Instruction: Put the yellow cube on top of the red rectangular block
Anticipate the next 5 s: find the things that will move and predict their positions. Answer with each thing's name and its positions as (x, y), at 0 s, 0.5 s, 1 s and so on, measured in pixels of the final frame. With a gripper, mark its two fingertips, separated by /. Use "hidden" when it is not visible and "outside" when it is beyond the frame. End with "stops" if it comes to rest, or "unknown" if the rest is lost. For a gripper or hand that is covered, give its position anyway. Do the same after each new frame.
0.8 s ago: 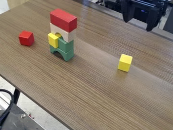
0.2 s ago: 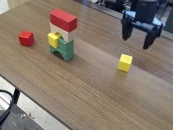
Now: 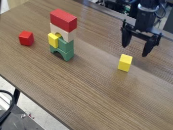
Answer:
yellow cube: (125, 63) (125, 63) (125, 63) (125, 62) (122, 40) (108, 15) (94, 1) (75, 0) (69, 0) (60, 0) (57, 1)
black robot gripper: (124, 47)/(144, 56) (118, 56)/(138, 65) (112, 59)/(132, 69) (116, 63)/(130, 69) (112, 40)/(126, 46) outside outside outside outside outside (46, 0)/(58, 1)

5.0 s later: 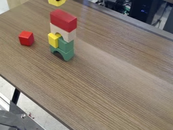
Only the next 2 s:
yellow cube: (57, 1) (56, 2) (56, 4) (57, 5) (58, 6)
black robot gripper: (46, 0)/(58, 1) (46, 2)/(58, 5) (45, 5)/(57, 9) (47, 6)/(59, 10) (48, 7)/(60, 11)

